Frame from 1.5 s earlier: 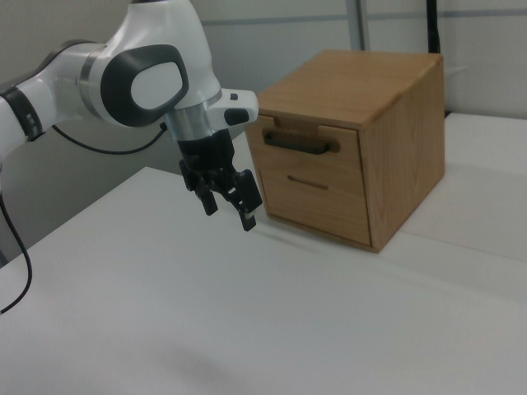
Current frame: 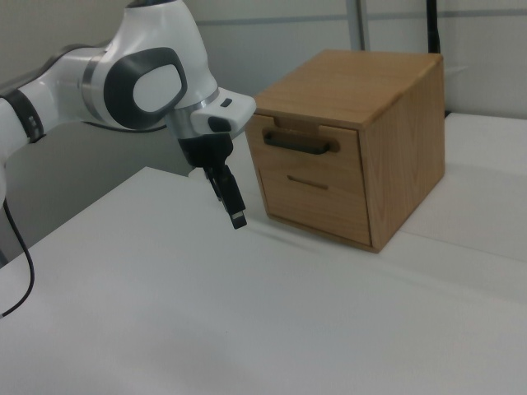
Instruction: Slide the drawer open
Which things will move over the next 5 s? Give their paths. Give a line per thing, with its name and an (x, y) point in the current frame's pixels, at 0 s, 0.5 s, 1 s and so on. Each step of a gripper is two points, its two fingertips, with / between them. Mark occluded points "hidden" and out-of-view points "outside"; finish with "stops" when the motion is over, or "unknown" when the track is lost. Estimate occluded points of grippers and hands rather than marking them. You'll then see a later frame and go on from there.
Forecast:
wooden drawer with black handle: (328, 134) (328, 134) (328, 134) (328, 134) (328, 134) (328, 134) (328, 134) (326, 136) (322, 140) (318, 145) (310, 152)
gripper: (241, 225)/(226, 200) (232, 224)/(238, 192) (248, 203)/(263, 167) (270, 200)/(285, 162) (278, 178)/(289, 141) (276, 178)/(289, 142) (280, 172)/(292, 137) (299, 175)/(309, 150) (306, 165)/(307, 160) (304, 165)/(305, 162) (293, 167)/(295, 160)

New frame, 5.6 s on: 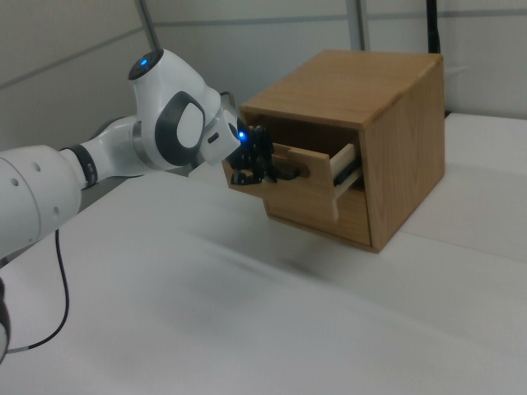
wooden drawer with black handle: (298, 164) (285, 175) (272, 187) (265, 194) stops
gripper: (275, 181)/(277, 174) (252, 198)/(255, 192) (232, 215)/(235, 209) (222, 225)/(225, 218) (207, 224)/(218, 199) (201, 221)/(201, 187) (183, 223)/(159, 206) (173, 228)/(137, 220) (172, 234)/(134, 227) (171, 229)/(133, 222) (171, 229)/(134, 222)

